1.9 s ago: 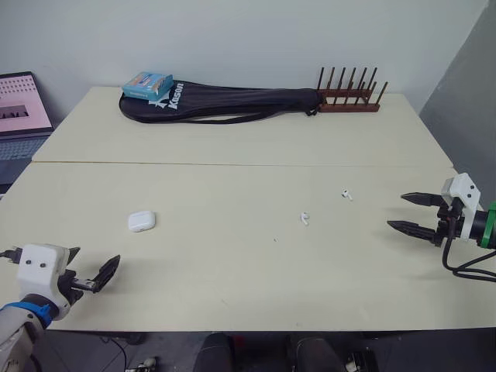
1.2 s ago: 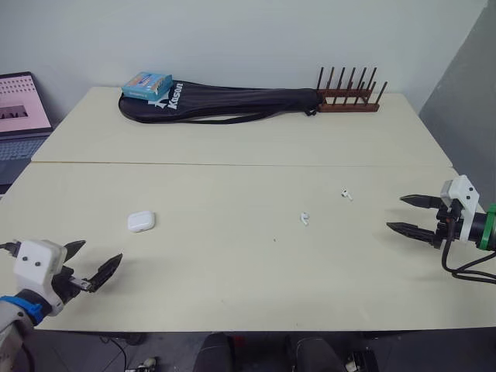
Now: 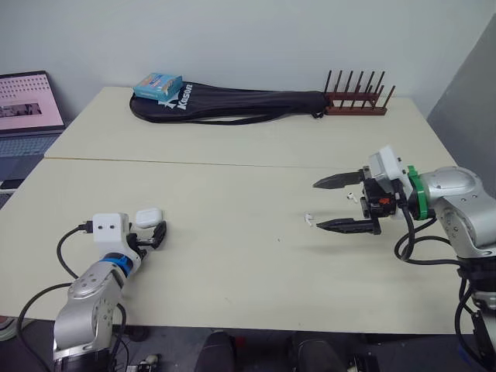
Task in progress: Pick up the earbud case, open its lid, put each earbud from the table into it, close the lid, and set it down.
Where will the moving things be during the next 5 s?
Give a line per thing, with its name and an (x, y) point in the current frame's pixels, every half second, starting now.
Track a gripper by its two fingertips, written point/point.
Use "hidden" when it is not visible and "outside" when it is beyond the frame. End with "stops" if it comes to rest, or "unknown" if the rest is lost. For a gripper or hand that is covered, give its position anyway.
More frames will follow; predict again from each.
white earbud case: (149, 218) (146, 218) (191, 227) (236, 236) (273, 242) (274, 239) (272, 241) (285, 244) (289, 246) (285, 247) (284, 250)
left gripper: (130, 222)/(164, 221) (133, 219)/(161, 218) (181, 222)/(203, 233) (229, 225)/(245, 248) (268, 226)/(278, 258) (270, 223)/(280, 255) (266, 222)/(277, 261) (272, 227)/(281, 266) (276, 233)/(284, 265) (277, 238)/(284, 260) (280, 245)/(288, 259)
right gripper: (312, 186)/(315, 225) (310, 184)/(314, 225) (299, 204)/(300, 236) (288, 225)/(286, 246) (278, 241)/(272, 255) (275, 240)/(270, 250) (275, 241)/(270, 251) (290, 238)/(286, 253) (298, 230)/(297, 253) (300, 219)/(302, 251) (300, 208)/(304, 247)

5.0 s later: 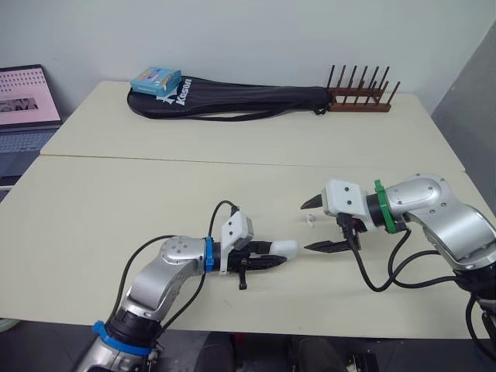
white earbud case: (284, 250) (285, 249) (285, 244) (270, 223) (258, 211) (252, 209) (251, 211) (253, 209) (255, 213) (256, 218) (257, 222)
white earbud: (310, 219) (310, 219) (311, 220) (312, 220) (311, 220) (310, 219) (310, 219) (311, 220) (337, 249) (356, 264) (372, 274)
left gripper: (280, 245)/(288, 259) (280, 245)/(288, 259) (280, 243)/(288, 256) (267, 226)/(276, 236) (255, 215)/(264, 224) (250, 213)/(259, 222) (248, 215)/(258, 223) (250, 214)/(259, 222) (252, 218)/(261, 227) (253, 222)/(262, 231) (254, 226)/(263, 235)
right gripper: (300, 208)/(304, 247) (290, 210)/(293, 251) (299, 202)/(299, 242) (365, 206)/(353, 240) (401, 217)/(381, 246) (397, 222)/(374, 250) (334, 213)/(309, 231) (310, 214)/(299, 220) (335, 243)/(333, 253) (353, 252)/(355, 268) (368, 255)/(373, 277)

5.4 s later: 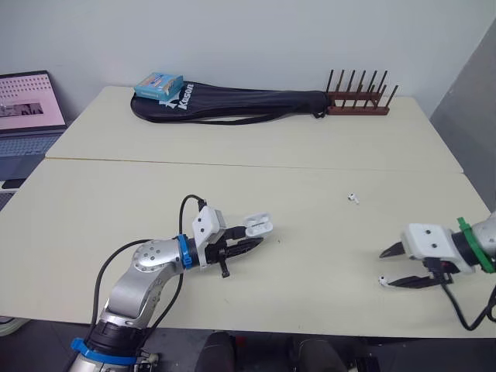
white earbud case: (258, 226) (260, 226) (262, 227) (264, 227) (264, 223) (269, 203) (270, 194) stops
white earbud: (384, 282) (385, 281) (385, 279) (385, 277) (361, 248) (289, 193) (267, 193) (266, 194) (265, 197) stops
left gripper: (255, 229)/(263, 239) (257, 230)/(266, 239) (259, 231)/(268, 240) (261, 232)/(270, 240) (261, 228)/(270, 236) (266, 208)/(276, 214) (267, 201)/(275, 208) stops
right gripper: (380, 257)/(387, 284) (382, 261)/(386, 284) (383, 266)/(385, 283) (385, 271)/(384, 282) (361, 243)/(359, 253) (291, 190)/(283, 195) (270, 189)/(260, 194) (270, 191)/(260, 197) (268, 193)/(252, 201) (278, 191)/(252, 206) (348, 196)/(322, 218)

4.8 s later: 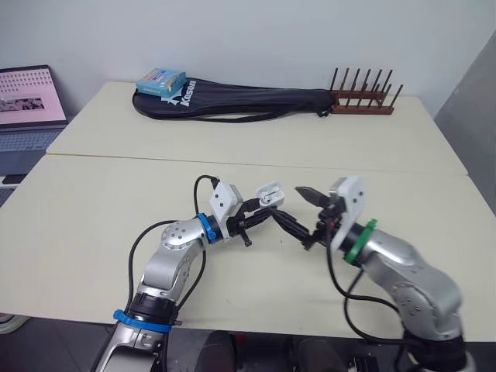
white earbud case: (270, 195) (268, 195) (267, 196) (267, 197) (267, 199) (267, 205) (265, 213) stops
white earbud: (266, 200) (263, 199) (263, 200) (263, 201) (263, 203) (263, 210) (262, 218) stops
white earbud: hidden (357, 199) (355, 198) (356, 198) (357, 199) (373, 230) (393, 269) (402, 285) (403, 285) hidden hidden
left gripper: (267, 202)/(277, 208) (265, 201)/(275, 206) (264, 201)/(274, 207) (265, 203)/(274, 208) (265, 205)/(274, 210) (264, 211)/(273, 217) (263, 218)/(272, 224) stops
right gripper: (295, 188)/(268, 208) (383, 201)/(356, 223) (420, 208)/(393, 227) (394, 202)/(376, 215) (363, 197)/(355, 203) (369, 227)/(367, 233) (385, 265)/(388, 274) (391, 278)/(400, 296) (395, 274)/(405, 296) (398, 279)/(402, 294) (367, 260)/(368, 270)

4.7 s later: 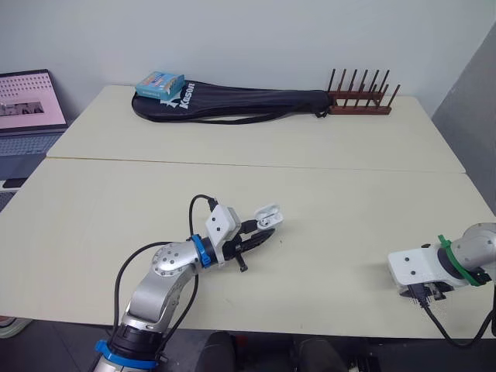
white earbud case: (268, 217) (269, 212) (271, 206) (272, 204) (272, 203) (272, 201) (266, 198) (239, 197) (240, 198) (246, 203) (250, 207)
white earbud: (264, 222) (266, 216) (267, 210) (268, 207) (268, 207) (268, 206) (262, 203) (236, 202) (237, 202) (243, 208) (247, 213)
white earbud: hidden hidden (276, 195) (277, 197) (277, 199) hidden (280, 219) (278, 219) (280, 219) (321, 249) (353, 270)
left gripper: (265, 223)/(275, 229) (266, 217)/(276, 223) (268, 212)/(278, 218) (268, 209)/(279, 215) (269, 208)/(279, 215) (269, 207)/(278, 213) (263, 204)/(272, 209) (237, 203)/(247, 207) (238, 204)/(248, 208) (243, 209)/(253, 214) (247, 214)/(257, 218)
right gripper: (398, 284)/(400, 294) (347, 244)/(346, 254) (296, 204)/(292, 214) (276, 189)/(271, 198) (277, 191)/(272, 200) (284, 191)/(273, 213) (310, 202)/(296, 227) (298, 208)/(278, 236) (289, 209)/(273, 226) (323, 241)/(318, 253) (351, 262)/(352, 273)

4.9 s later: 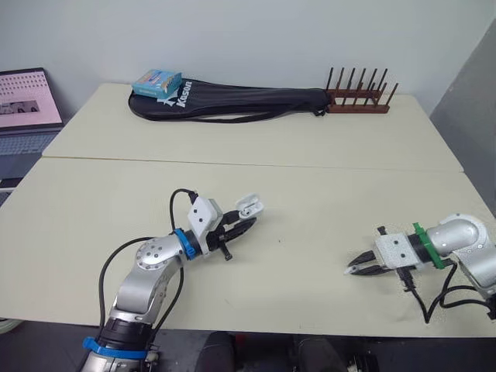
white earbud case: (250, 207) (253, 209) (256, 211) stops
white earbud: (246, 212) (250, 214) (253, 216) (255, 217) stops
white earbud: (351, 270) (360, 269) (369, 267) (372, 267) (374, 269) (373, 273) (373, 275) (374, 276) (374, 279) (372, 284) (372, 284)
left gripper: (246, 213)/(257, 218) (250, 215)/(260, 220) (253, 217)/(263, 223) stops
right gripper: (348, 265)/(350, 274) (359, 253)/(358, 270) (370, 240)/(365, 266) (376, 247)/(373, 262) (377, 260)/(377, 263) (376, 273)/(375, 276) (375, 271)/(375, 274) (373, 261)/(373, 264) (374, 272)/(373, 275) (377, 276)/(376, 286) (370, 270)/(365, 293)

